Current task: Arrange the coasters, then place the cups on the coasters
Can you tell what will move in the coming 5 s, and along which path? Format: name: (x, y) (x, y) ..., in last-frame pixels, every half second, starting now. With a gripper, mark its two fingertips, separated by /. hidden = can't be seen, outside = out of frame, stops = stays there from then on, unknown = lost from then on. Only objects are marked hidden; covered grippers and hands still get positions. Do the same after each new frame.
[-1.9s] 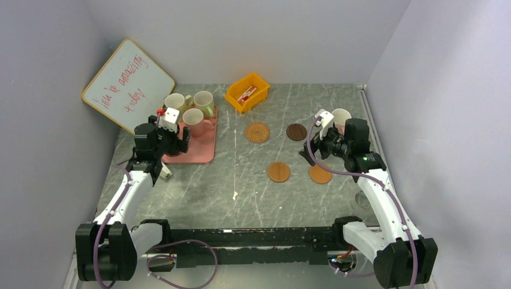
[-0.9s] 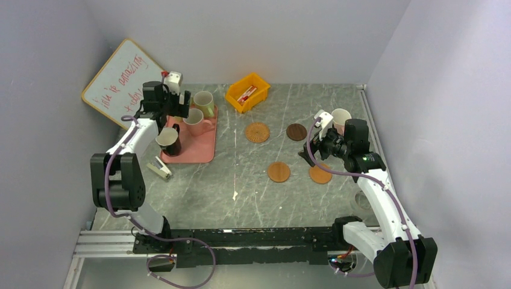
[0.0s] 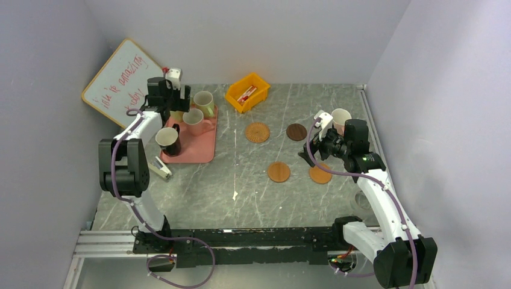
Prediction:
black mug with white interior: (169, 141) (169, 141) (169, 141) (169, 141) (169, 141) (169, 141) (169, 141) (170, 142) (172, 144) (174, 146) (193, 145)
robot's left gripper: (167, 98)/(188, 102) (155, 108)/(177, 112) (156, 135)/(178, 142) (158, 137)/(179, 144) (155, 133)/(177, 140) (156, 134)/(177, 140) (155, 133)/(176, 140) (155, 133)/(176, 139) (157, 134)/(175, 139) (162, 137)/(180, 143) (183, 133)/(199, 144)

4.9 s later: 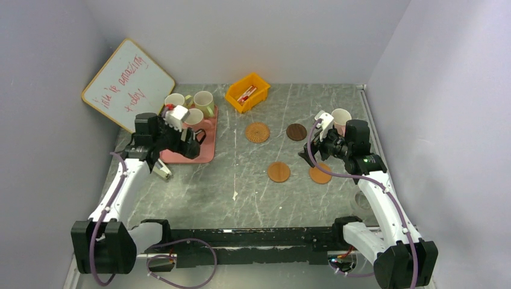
black mug with white interior: (189, 144) (221, 153) (236, 171) (238, 174) (237, 173) (237, 173) (237, 173) (237, 173) (237, 174) (236, 175) (240, 174)
robot's left gripper: (178, 133)/(195, 143) (211, 140)/(222, 156) (231, 157)/(237, 176) (235, 158)/(241, 180) (230, 147)/(238, 171) (198, 132)/(214, 150) (197, 136)/(213, 154) stops
robot's right gripper: (299, 153)/(314, 135) (299, 153)/(314, 136) (299, 153)/(314, 136) (299, 153)/(314, 136) (296, 157)/(310, 138) (277, 175)/(283, 152) (253, 183)/(257, 163) (244, 180)/(248, 165) (245, 182)/(247, 172) (246, 180)/(247, 176) (250, 179)/(251, 175)

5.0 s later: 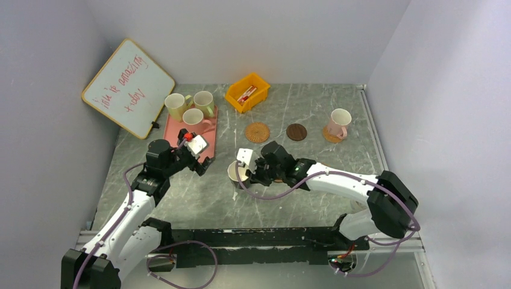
black mug with white interior: (240, 174) (246, 165) (258, 152) (270, 140) (288, 127) (298, 121) (302, 119) (303, 118) (303, 120) (302, 123) (301, 124)
robot's right gripper: (251, 178)/(252, 175) (256, 170)/(257, 167) (263, 159)/(265, 155) (275, 148)/(277, 145) (293, 132)/(297, 130) (302, 128)/(305, 126) (304, 127)/(308, 126) (305, 126)/(308, 125) (304, 128)/(308, 128) stops

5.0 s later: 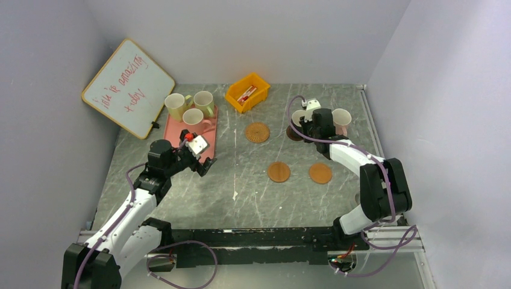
robot's left gripper: (202, 140)/(216, 158) (202, 140)/(216, 158) (202, 140)/(217, 159) (203, 141)/(217, 159) (203, 141)/(217, 159) (203, 141)/(217, 159) (203, 141)/(217, 159) (203, 141)/(217, 160) (203, 141)/(217, 160) (202, 141)/(217, 159) (191, 134)/(209, 148)
robot's right gripper: (303, 131)/(306, 131) (303, 132)/(306, 131) (303, 131)/(306, 130) (303, 131)/(306, 130) (303, 131)/(306, 130) (302, 129)/(306, 128) (301, 129)/(307, 128) (302, 129)/(311, 126) (297, 129)/(314, 124) (297, 124)/(318, 118) (297, 122)/(318, 115)

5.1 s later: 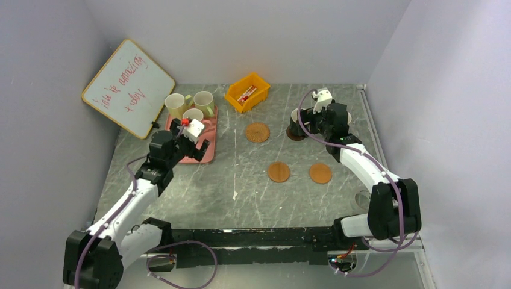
robot's left gripper: (188, 128)/(207, 142) (182, 107)/(203, 118) (170, 93)/(191, 101) (165, 95)/(186, 101) (164, 96)/(184, 101) (164, 96)/(184, 101) (165, 95)/(185, 99) (165, 96)/(185, 100) (166, 97)/(185, 102) stops

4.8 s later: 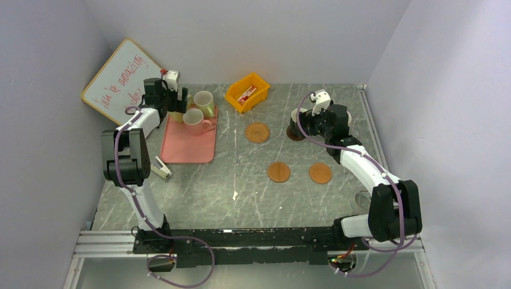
pale yellow mug: (179, 108) (178, 108) (176, 109) (175, 109) (182, 108) (208, 115) (230, 141) (239, 162) (239, 171) stops
robot's left gripper: (167, 100)/(186, 104) (168, 100)/(185, 103) (166, 102)/(183, 105) (160, 99)/(179, 102) (163, 93)/(182, 97) (199, 105)/(216, 115) (222, 126)/(233, 141) (234, 149)/(240, 167) (235, 158)/(240, 176) (236, 158)/(240, 177) (238, 152)/(243, 174)
robot's right gripper: (296, 123)/(316, 116) (296, 123)/(316, 116) (296, 123)/(316, 116) (296, 123)/(316, 116) (296, 123)/(317, 115) (296, 123)/(317, 115) (296, 124)/(316, 115) (282, 135)/(298, 118) (262, 168)/(266, 145) (260, 177)/(262, 153) (257, 180)/(259, 156)

